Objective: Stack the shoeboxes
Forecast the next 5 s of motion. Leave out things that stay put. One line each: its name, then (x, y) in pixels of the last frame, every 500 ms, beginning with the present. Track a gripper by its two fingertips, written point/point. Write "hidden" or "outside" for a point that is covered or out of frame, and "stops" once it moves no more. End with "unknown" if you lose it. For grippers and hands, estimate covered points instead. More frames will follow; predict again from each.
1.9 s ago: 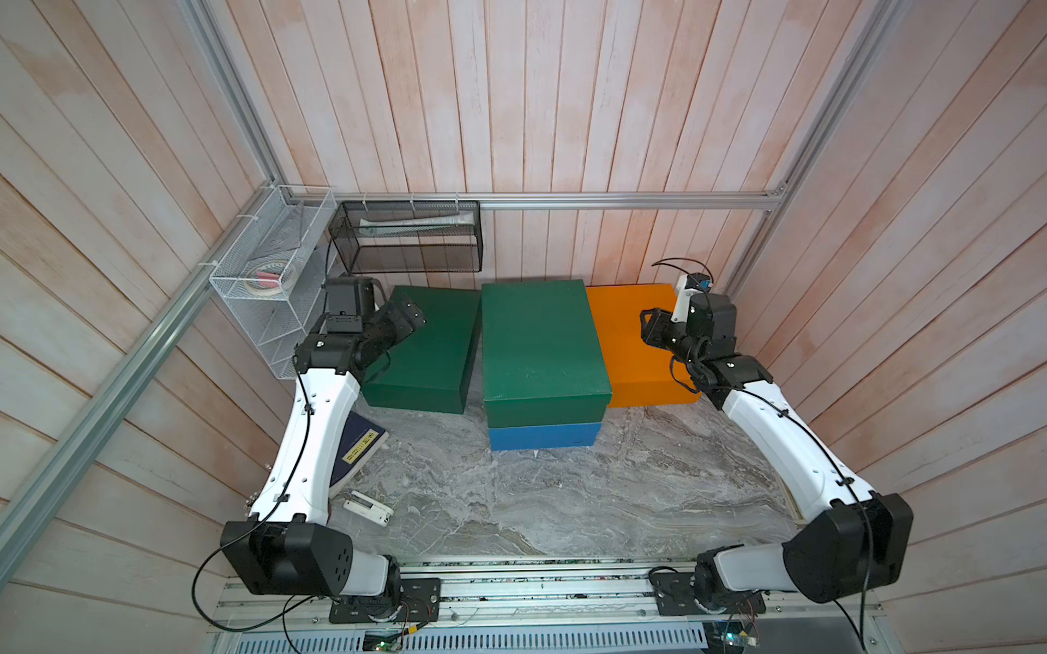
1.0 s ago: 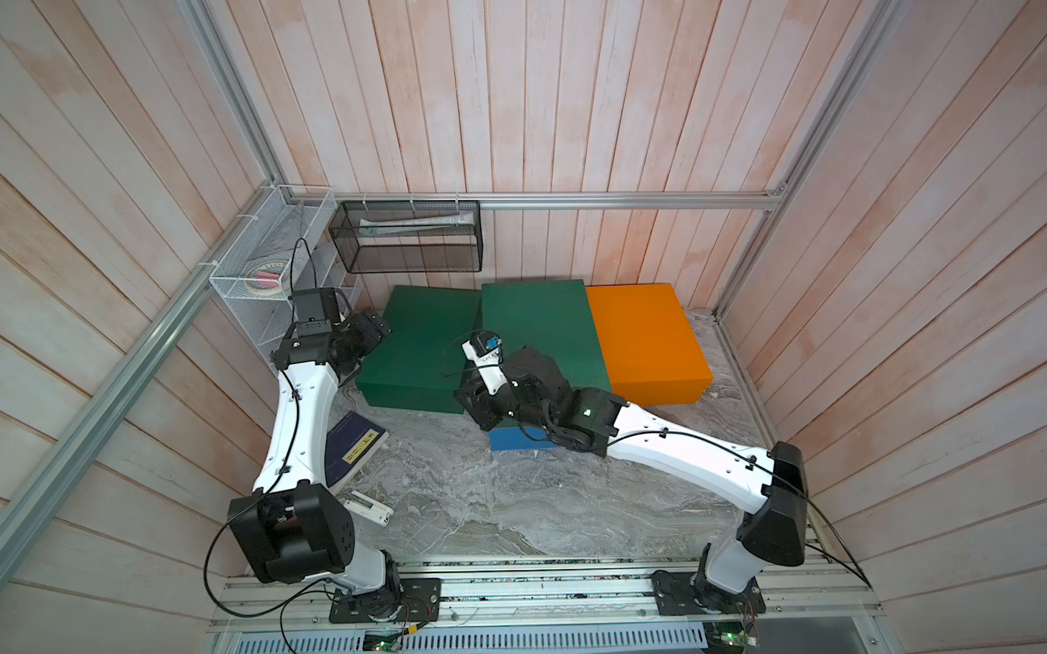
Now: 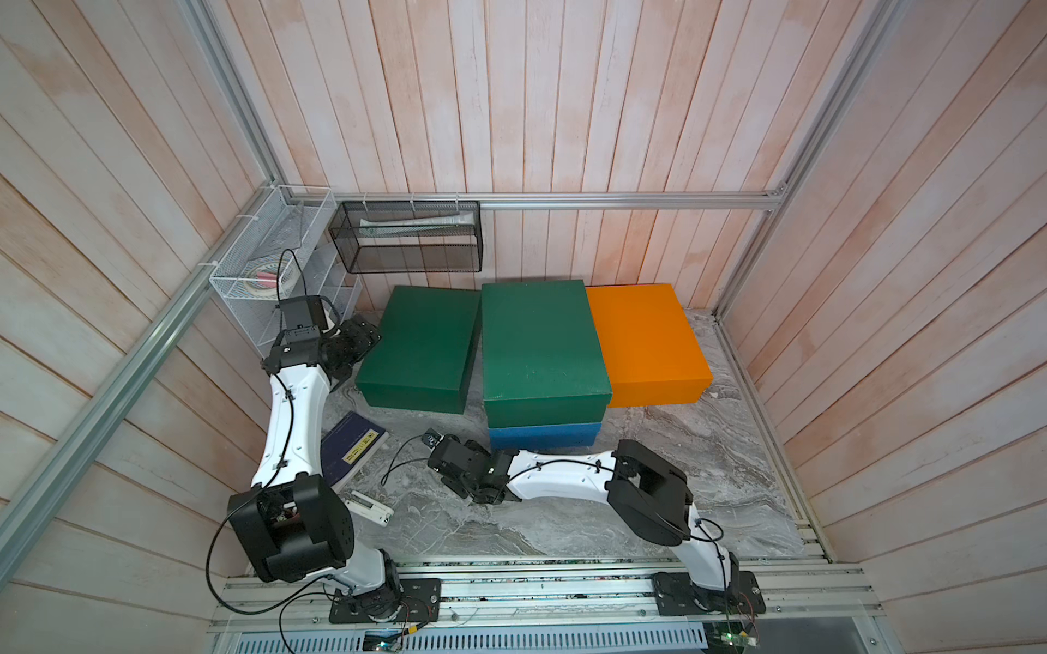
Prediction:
green shoebox: (543, 353) (545, 352) (556, 343) (566, 335) stops
blue shoebox: (542, 386) (543, 384) (554, 374) (563, 365) stops
robot's left gripper: (353, 357)/(377, 331) (356, 360)/(379, 334) (358, 362)/(382, 334) (358, 360)/(383, 332) (355, 356)/(384, 330) (350, 369)/(381, 344) (355, 378)/(386, 353) (371, 386)/(400, 361) stops
robot's right gripper: (456, 459)/(456, 459) (469, 444)/(470, 444) (492, 434)/(492, 434) (503, 428)/(504, 428) (454, 422)/(472, 411) (441, 417)/(464, 405) (443, 401)/(469, 393) (438, 412)/(461, 404) (456, 400)/(482, 394) (459, 369)/(485, 365) (453, 376)/(477, 373)

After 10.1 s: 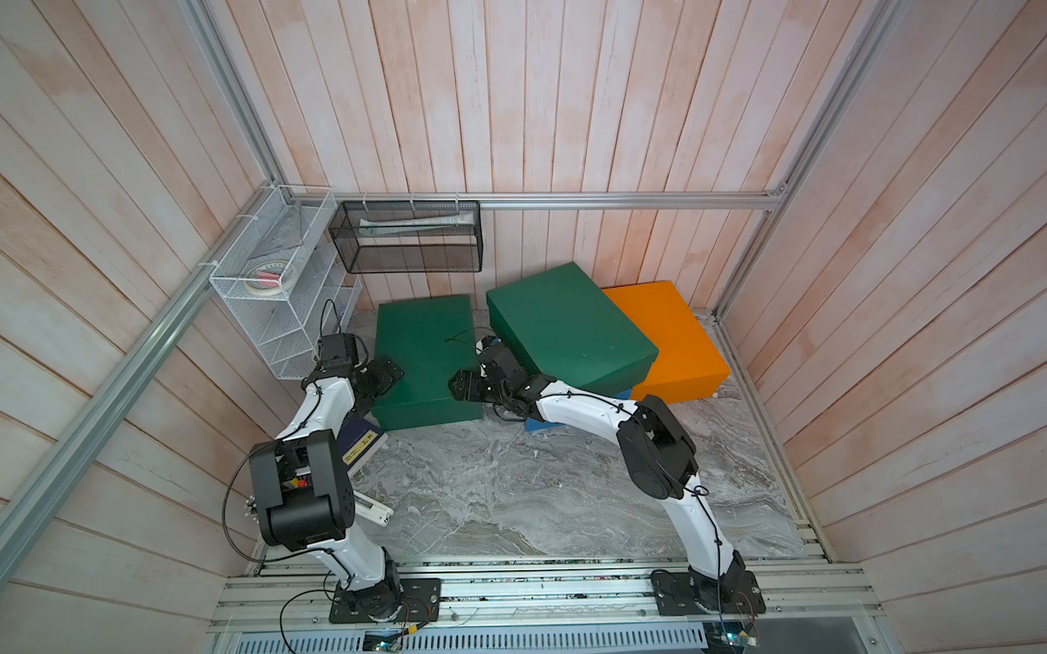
green shoebox: (425, 363) (422, 360) (419, 358) (417, 355) (416, 350) (416, 345) (419, 351) (422, 357) (445, 351) (474, 326) (521, 299)
robot's left gripper: (374, 400)/(401, 372) (376, 397)/(401, 370) (375, 399)/(400, 370) (370, 391)/(395, 360) (367, 380)/(391, 347) (364, 386)/(389, 351) (361, 401)/(387, 365) (358, 411)/(385, 375) (382, 404)/(414, 371) (410, 372)/(449, 344) (446, 336)/(487, 312)
robot's right gripper: (448, 384)/(477, 387) (449, 381)/(475, 383) (450, 371)/(474, 373) (447, 355)/(471, 358) (447, 342)/(472, 344) (447, 344)/(473, 346) (448, 361)/(476, 363) (450, 373)/(479, 373) (475, 368)/(504, 369) (510, 352)/(541, 356) (550, 334)/(580, 342)

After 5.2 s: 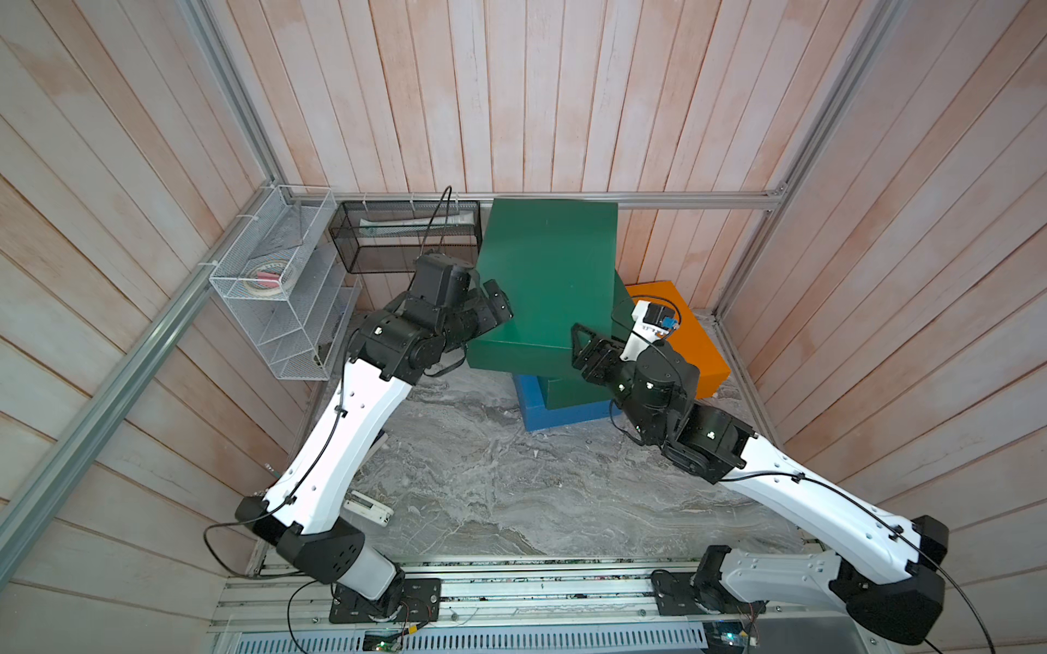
green shoebox: (545, 289) (581, 294) (576, 291) (582, 291) (584, 292) (585, 292) (586, 293) (586, 293) (571, 288) (577, 289) (584, 291)
robot's left gripper: (468, 323)/(509, 300) (505, 304)/(544, 282) (509, 302)/(547, 280) (519, 302)/(558, 281) (502, 306)/(537, 282) (454, 304)/(485, 278) (439, 353)/(468, 329) (449, 364)/(477, 340) (450, 342)/(476, 318) (469, 334)/(495, 310) (489, 337)/(516, 314)
robot's right gripper: (572, 328)/(600, 337) (604, 322)/(629, 333) (604, 318)/(627, 330) (615, 315)/(641, 328) (629, 314)/(654, 328) (688, 318)/(705, 327) (691, 356)/(691, 356) (669, 364)/(670, 364) (639, 367)/(639, 367) (657, 325)/(657, 325) (631, 305)/(632, 305)

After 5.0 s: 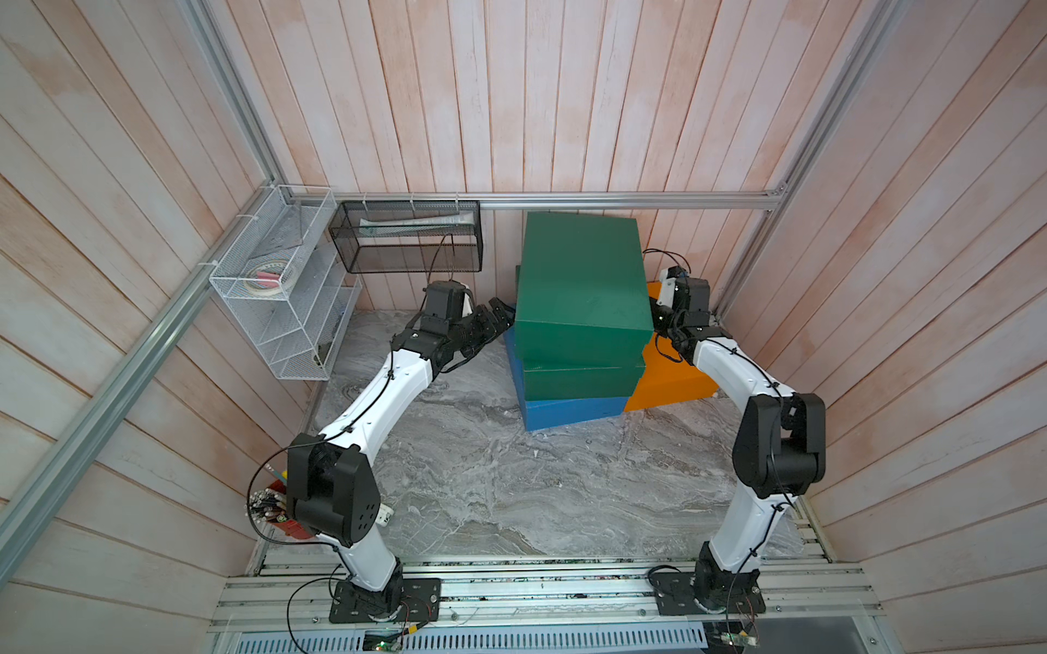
robot's left gripper: (489, 337)/(516, 314) (489, 342)/(517, 319) (461, 345)/(488, 319) (494, 364)/(521, 341) (491, 360)/(518, 337) (468, 362)/(494, 337) (468, 376)/(494, 352) (467, 384)/(493, 360) (467, 385)/(493, 361) (464, 382)/(489, 358) (460, 383)/(484, 358)
robot's right gripper: (631, 305)/(632, 305) (629, 299)/(629, 299) (622, 294)/(623, 294) (617, 291)/(618, 291) (613, 293)/(614, 294) (614, 314)/(615, 314) (638, 351)/(638, 351) (642, 387)/(642, 387) (632, 412)/(632, 412) (632, 400)/(632, 400) (621, 397)/(621, 397)

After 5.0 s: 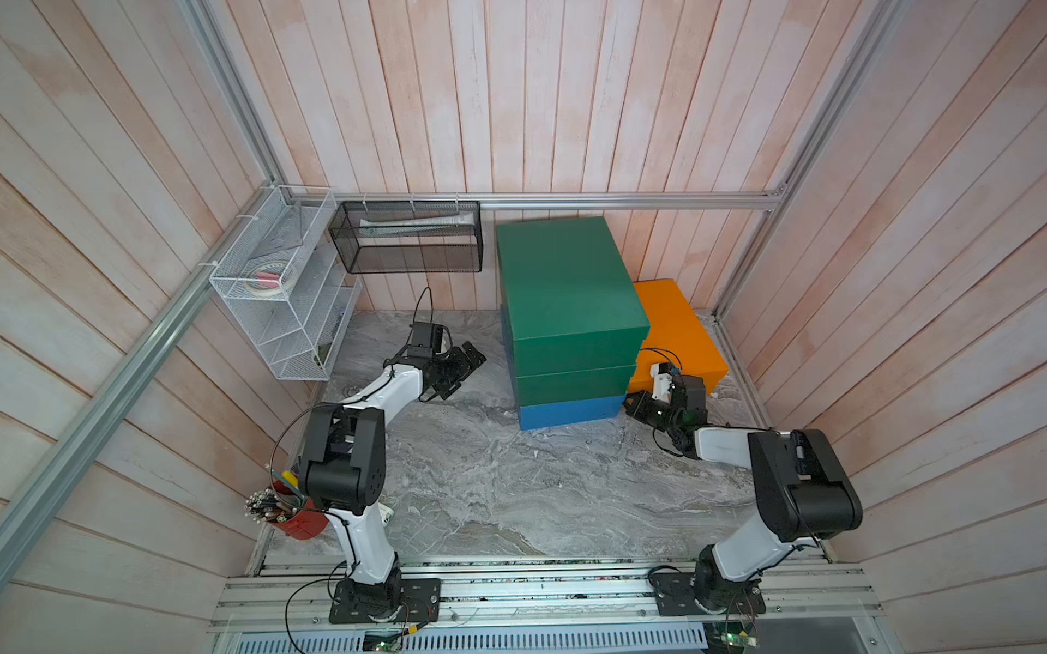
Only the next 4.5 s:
green shoebox: (568, 296) (554, 296) (543, 296) stops
green shoebox: (564, 334) (553, 334) (543, 334) stops
robot's left gripper: (460, 383)/(484, 358) (455, 382)/(479, 358) (461, 384)/(484, 360) (465, 390)/(489, 366) (444, 381)/(471, 357) (438, 401)/(470, 381) (433, 416)/(467, 397) (510, 425)/(552, 424) (595, 425)/(641, 440) (594, 393)/(646, 408)
robot's right gripper: (621, 397)/(621, 397) (597, 410)/(597, 411) (600, 380)/(600, 381) (601, 384)/(602, 384) (654, 349)/(654, 350) (660, 354)/(660, 354) (661, 375)/(662, 375) (683, 376)/(684, 376) (720, 360)/(736, 376) (670, 333)/(670, 334)

